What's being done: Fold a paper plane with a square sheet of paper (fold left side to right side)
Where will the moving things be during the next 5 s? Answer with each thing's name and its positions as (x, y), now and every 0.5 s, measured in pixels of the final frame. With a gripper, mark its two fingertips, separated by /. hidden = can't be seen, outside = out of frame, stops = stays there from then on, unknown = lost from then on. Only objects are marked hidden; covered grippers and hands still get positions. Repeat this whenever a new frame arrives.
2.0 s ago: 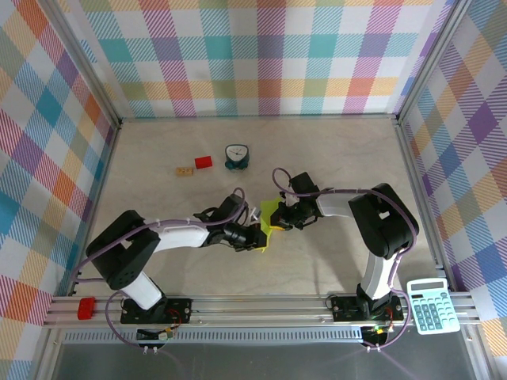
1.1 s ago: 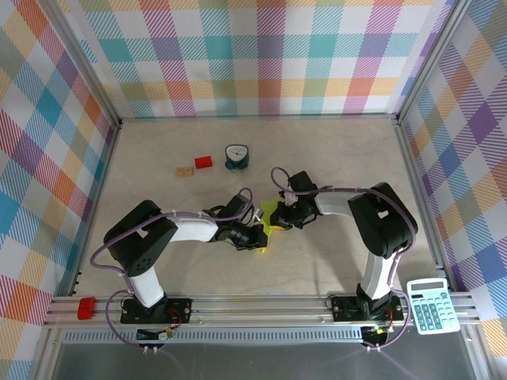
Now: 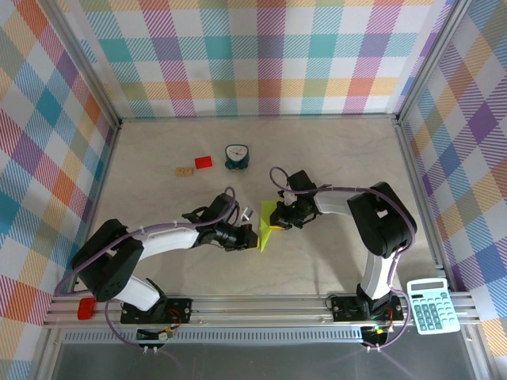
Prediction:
robot's left gripper: (258, 245)/(258, 245) (266, 240)/(266, 240) (264, 246)/(264, 246) (264, 245)/(264, 245) (277, 231)/(277, 231) (274, 236)/(275, 236) (268, 247)/(268, 247) (263, 253)/(264, 253) (254, 239)/(259, 239) (228, 222)/(243, 221) (210, 217)/(232, 217)
robot's right gripper: (272, 227)/(272, 227) (271, 227)/(271, 227) (267, 213)/(267, 213) (271, 215)/(271, 215) (271, 215)/(271, 215) (271, 215)/(271, 215) (271, 216)/(271, 216) (271, 215)/(271, 215) (272, 211)/(272, 211) (279, 197)/(289, 197) (289, 210)/(315, 212)

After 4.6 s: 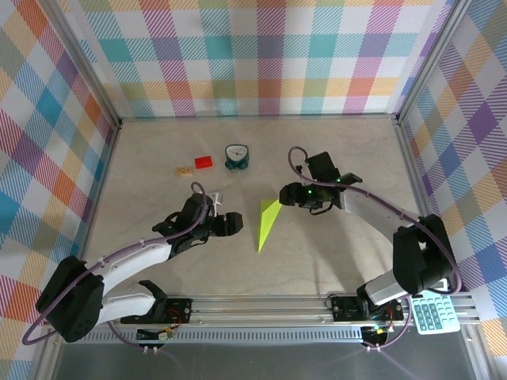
lime green folded paper plane: (268, 219) (267, 220) (267, 220) (269, 221) (274, 216) (276, 204) (272, 209) (276, 210) (278, 209) stops
robot's left gripper: (223, 220)/(240, 220) (208, 217)/(231, 216) (206, 215)/(229, 214) (206, 215)/(230, 214) (204, 204)/(229, 204) (201, 199)/(227, 201) (201, 201)/(227, 203) stops
robot's right gripper: (283, 200)/(297, 201) (289, 213)/(315, 214) (258, 221)/(283, 215) (265, 221)/(276, 218) (281, 214)/(282, 214) (280, 205)/(281, 205) (279, 210)/(279, 210) (282, 211)/(286, 213) (284, 208)/(292, 210) (285, 214)/(291, 217) (282, 216)/(286, 218)

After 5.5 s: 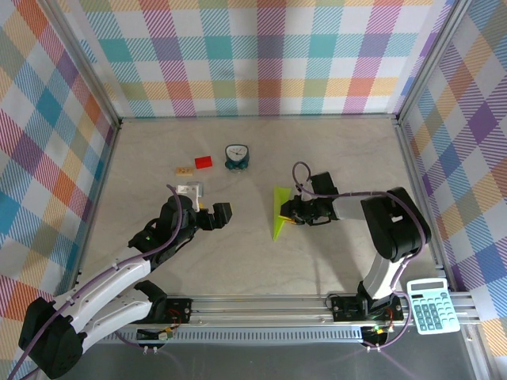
lime green folded paper plane: (280, 208) (276, 210) (288, 191) (290, 201) (290, 208) (289, 203) (291, 187) (295, 173) (292, 175) stops
robot's right gripper: (279, 216)/(282, 218) (274, 218)/(274, 218) (285, 200)/(286, 200) (293, 213)/(293, 213) (290, 216)/(293, 216) (288, 216)/(293, 215) (291, 189)/(301, 189) (291, 182)/(301, 182) stops

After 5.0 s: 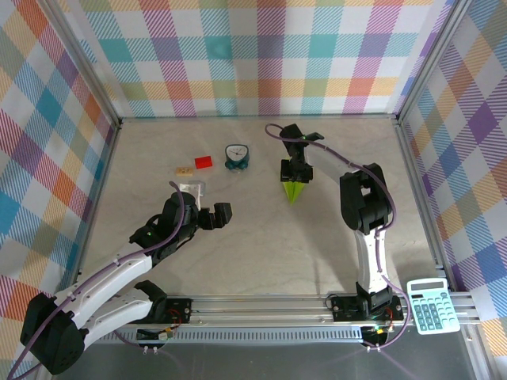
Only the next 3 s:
robot's left gripper: (200, 205)/(227, 206) (195, 199)/(221, 198) (159, 185)/(187, 179) (153, 190)/(182, 187) (159, 188)/(187, 188) stops
robot's right gripper: (288, 181)/(299, 181) (295, 183)/(311, 182) (337, 195)/(365, 199) (341, 192)/(368, 194) (338, 185)/(365, 186) stops

